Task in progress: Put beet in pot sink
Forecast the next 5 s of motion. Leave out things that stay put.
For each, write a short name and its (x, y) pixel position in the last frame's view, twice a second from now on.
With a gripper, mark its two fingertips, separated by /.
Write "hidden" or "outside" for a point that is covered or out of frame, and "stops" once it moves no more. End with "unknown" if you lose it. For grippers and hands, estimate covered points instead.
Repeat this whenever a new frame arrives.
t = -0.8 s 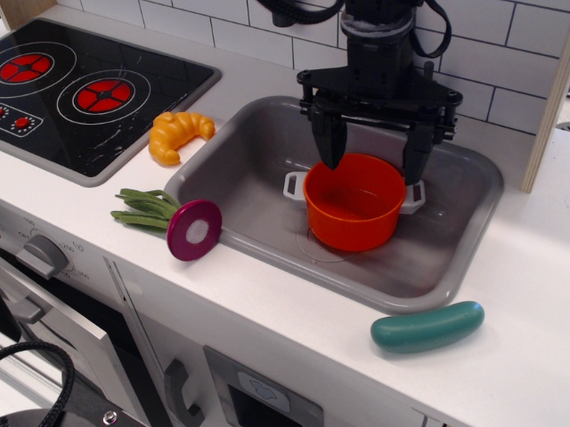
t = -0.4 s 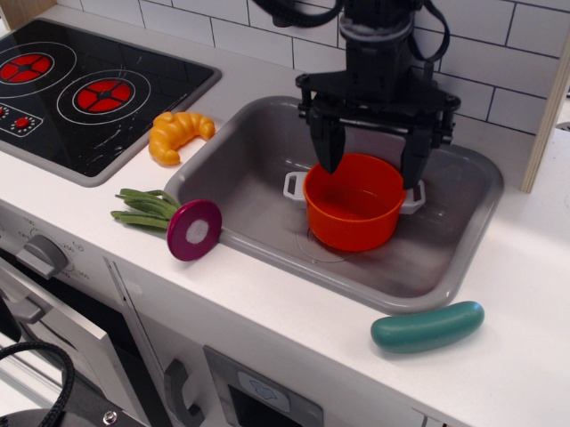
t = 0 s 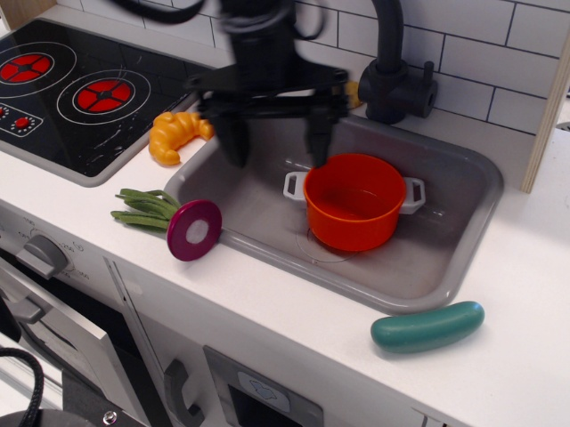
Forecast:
purple beet with green leaves: (176, 222) (176, 222) (176, 222) (176, 222) (186, 220) (242, 198) (299, 176) (355, 154) (348, 169) (338, 178) (337, 178)
black robot gripper: (240, 165)/(318, 165) (166, 182)/(244, 169) (93, 199)/(169, 173) (128, 237)/(193, 199) (159, 226)/(191, 205) (216, 196)/(243, 178) (274, 166)/(296, 151) (331, 136)/(349, 125) (331, 144)/(354, 128) (321, 143)/(362, 111) (316, 135)/(371, 90)

